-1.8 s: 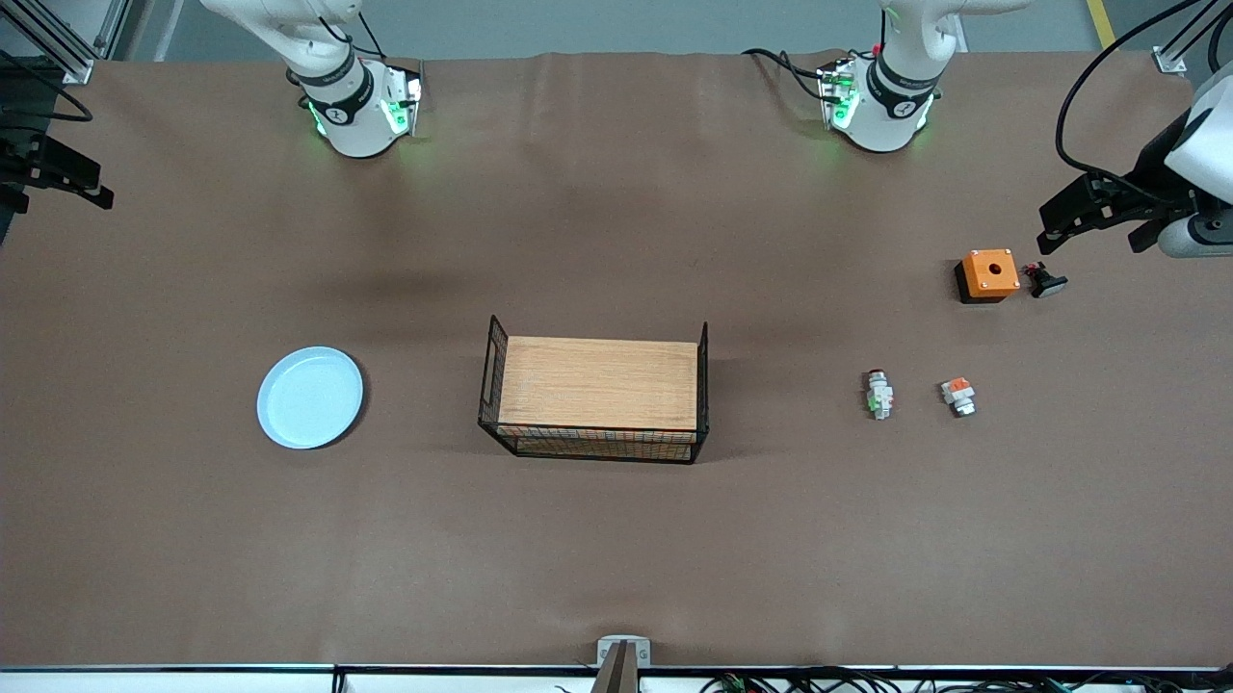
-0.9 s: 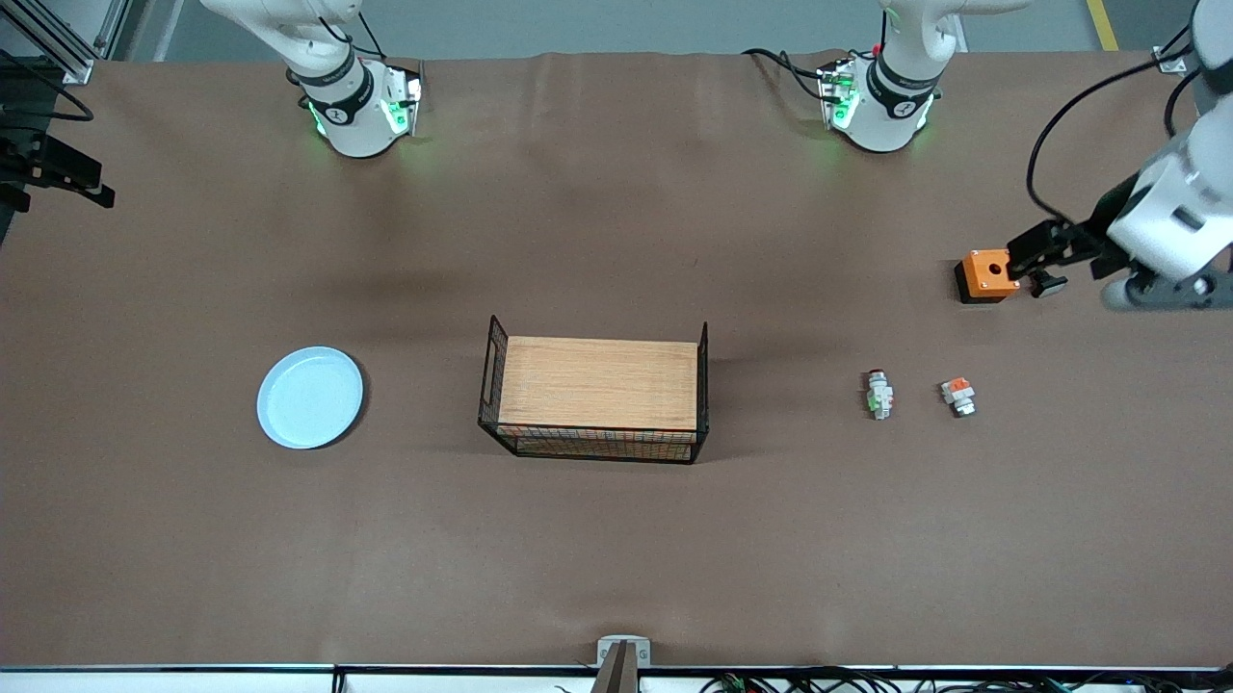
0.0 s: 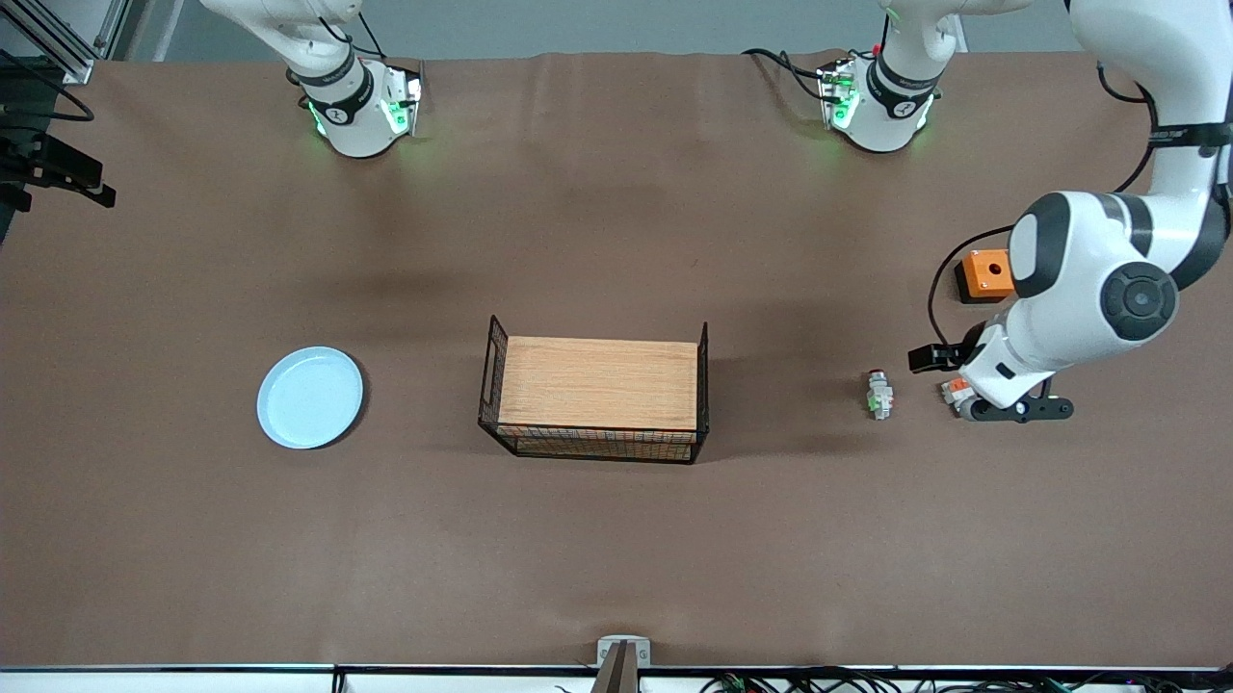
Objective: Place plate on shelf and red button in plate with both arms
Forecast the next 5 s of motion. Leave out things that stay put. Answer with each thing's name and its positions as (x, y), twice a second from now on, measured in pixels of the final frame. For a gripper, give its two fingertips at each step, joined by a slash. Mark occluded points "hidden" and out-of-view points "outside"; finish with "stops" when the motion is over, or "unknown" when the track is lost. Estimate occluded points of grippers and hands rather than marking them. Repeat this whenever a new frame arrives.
red button with white-green body: (879, 395) (879, 395) (879, 395) (879, 395) (879, 395) (879, 395) (879, 396) (888, 403) (902, 398) (914, 382) (916, 356)
robot's left gripper: (917, 368)/(975, 366) (894, 377)/(947, 377) (884, 385)/(936, 388) (865, 391)/(915, 396) (857, 401)/(907, 406) (861, 402)/(897, 405) (870, 404)/(887, 405) (880, 411)/(898, 413) (895, 407)/(914, 407) (905, 392)/(925, 393) (906, 360)/(928, 361)

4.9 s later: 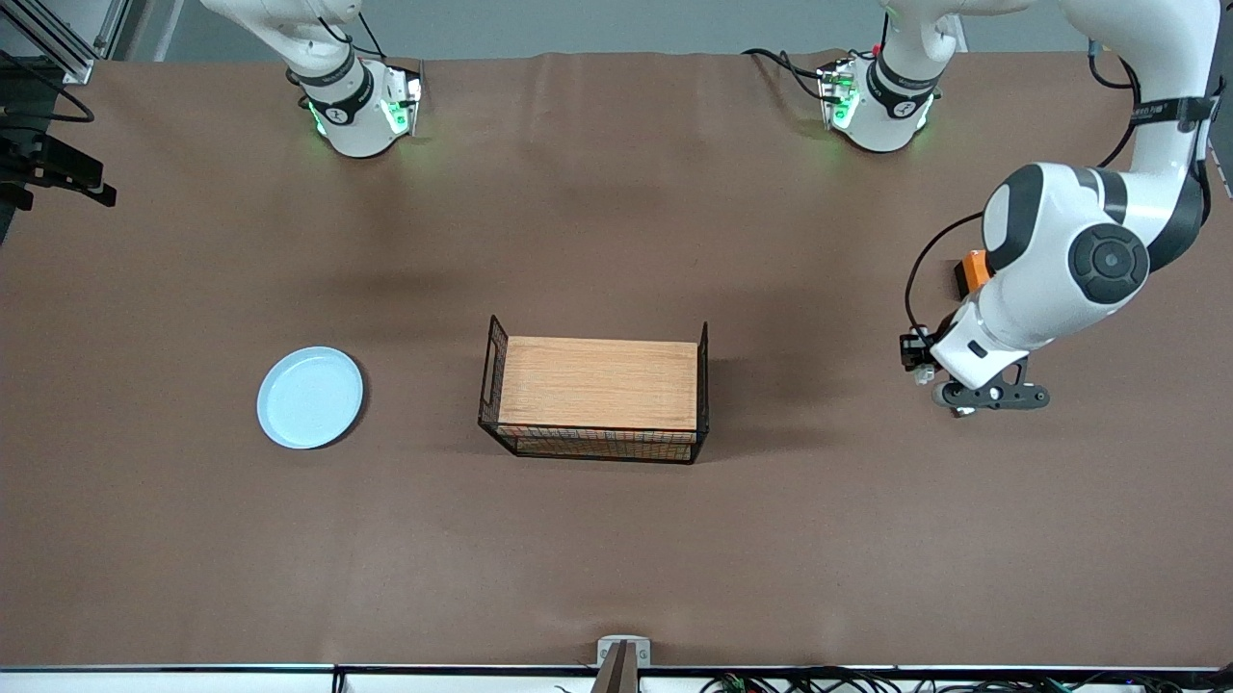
red button with white-green body: (921, 358) (895, 346) (868, 334) (857, 329) stops
robot's left gripper: (909, 367)/(931, 368) (874, 347)/(897, 346) (849, 338)/(872, 337) stops
robot's right gripper: (34, 202)/(111, 199) (50, 205)/(128, 199) (53, 206)/(131, 199) (52, 206)/(130, 199) (81, 245)/(153, 239) (127, 353)/(190, 347) (206, 414)/(260, 410) (227, 410)/(276, 407) (237, 401)/(286, 397) (250, 402)/(279, 399) (259, 404)/(263, 403)

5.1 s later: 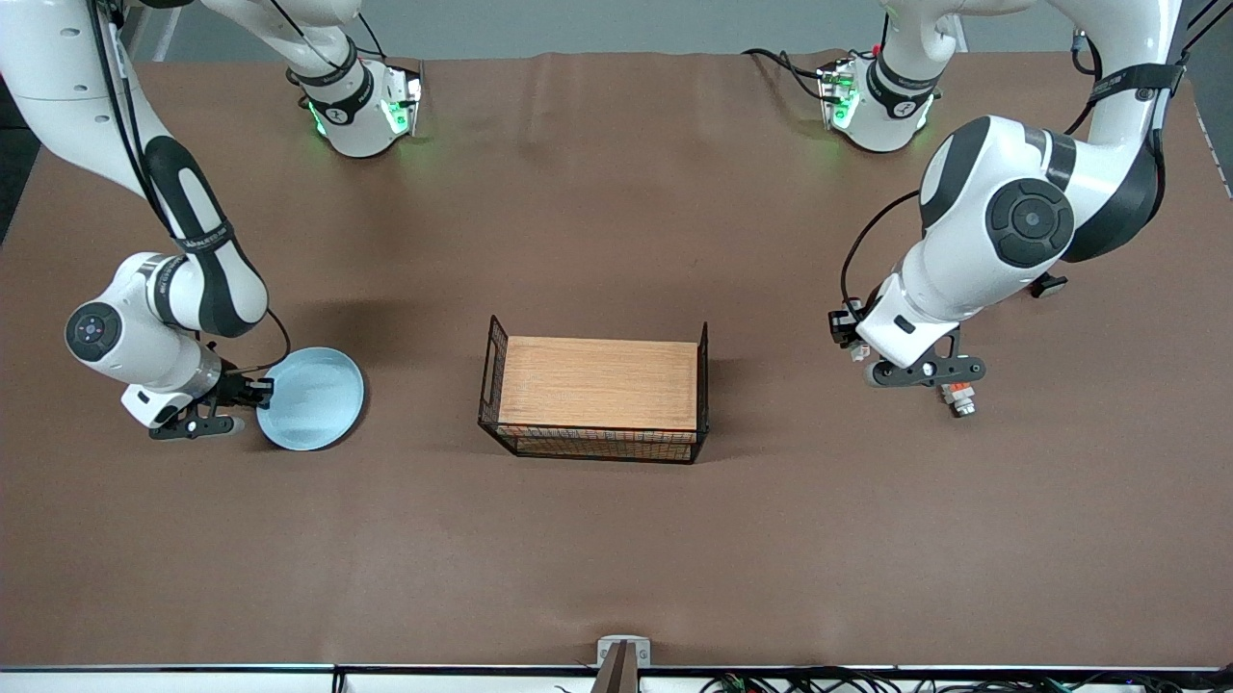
light blue plate: (310, 398) (288, 390) (279, 358) (319, 321) (418, 288) (515, 270) (576, 280) (600, 314) (613, 339) (614, 352) (607, 366)
red button with white-green body: (852, 333) (852, 333) (852, 333) (852, 333) (853, 333) (854, 334) (856, 338) (857, 345) (844, 345) (815, 337) (776, 323)
robot's left gripper: (843, 342)/(866, 341) (844, 340)/(866, 339) (844, 340)/(866, 339) (844, 341)/(866, 340) (845, 341)/(867, 340) (846, 342)/(868, 340) (848, 343)/(870, 342) (846, 351)/(868, 350) (839, 358)/(862, 357) (805, 347)/(828, 342) (769, 338)/(789, 327)
robot's right gripper: (258, 403)/(262, 403) (233, 396)/(235, 396) (209, 339)/(212, 340) (265, 272)/(266, 274) (394, 227)/(395, 230) (503, 193)/(504, 195) (581, 216)/(581, 218) (609, 262)/(609, 264) (612, 280)/(612, 282) (616, 295)/(615, 297) (610, 311)/(609, 313)

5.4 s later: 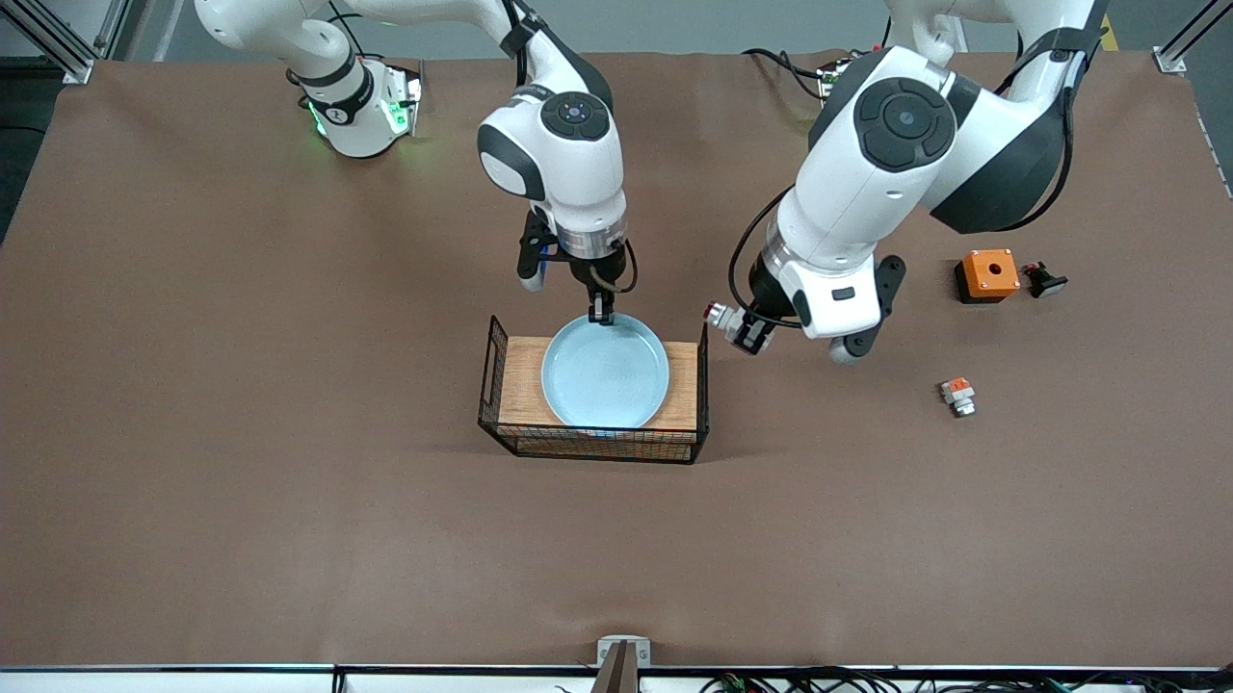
red button with white-green body: (732, 321) (701, 351) (664, 341) (649, 345) (622, 351) (613, 363) (607, 372) stops
robot's left gripper: (740, 345)/(751, 326) (712, 369)/(711, 346) (680, 355)/(677, 333) (665, 356)/(662, 334) (635, 360)/(632, 340) (624, 368)/(621, 348) (619, 379)/(616, 360) (614, 395)/(610, 350) (651, 360)/(648, 299) (785, 292)/(803, 226) (919, 283)/(952, 218)
robot's right gripper: (607, 320)/(606, 324) (609, 306)/(607, 343) (572, 307)/(589, 357) (441, 311)/(494, 346) (229, 310)/(302, 317) (111, 295)/(187, 294) (80, 284)/(155, 284) (65, 241)/(143, 241) (35, 220)/(114, 223) (37, 214)/(118, 215) (42, 209)/(122, 210)

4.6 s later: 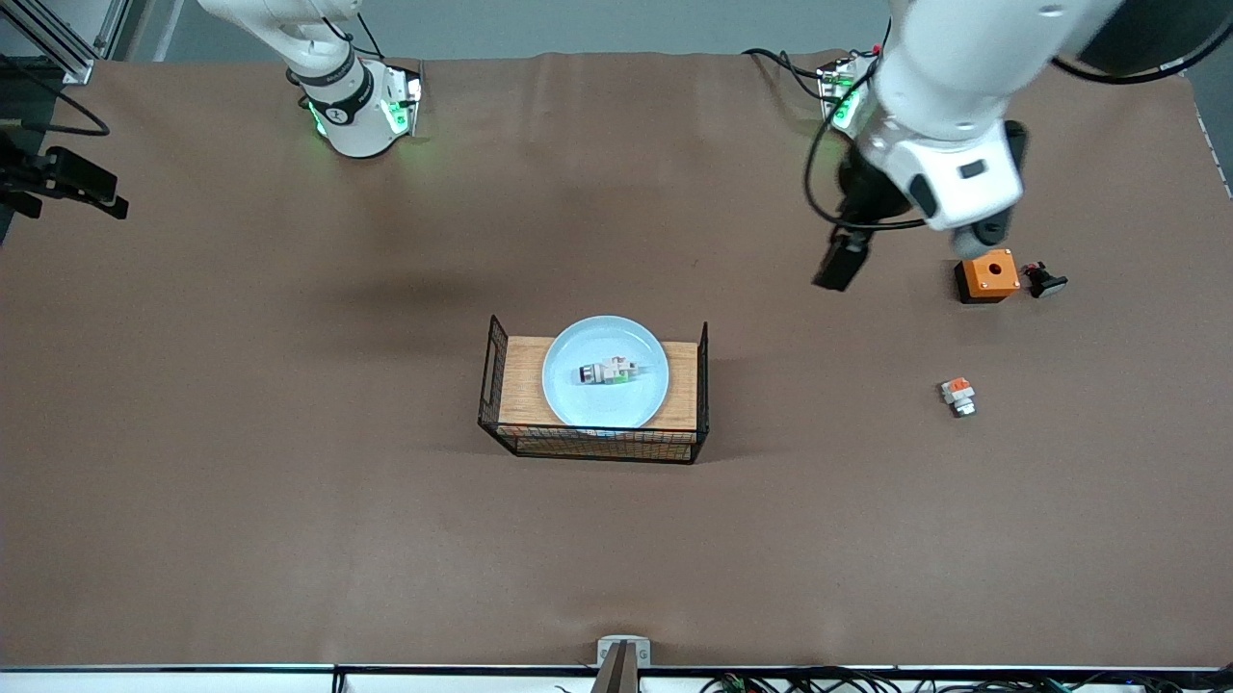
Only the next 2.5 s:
robot's left gripper: (818, 284)/(839, 218) (943, 283)/(978, 220) (1043, 247)/(1094, 197) (1101, 235)/(1162, 206) (1104, 251)/(1169, 225) (1092, 262)/(1164, 241)

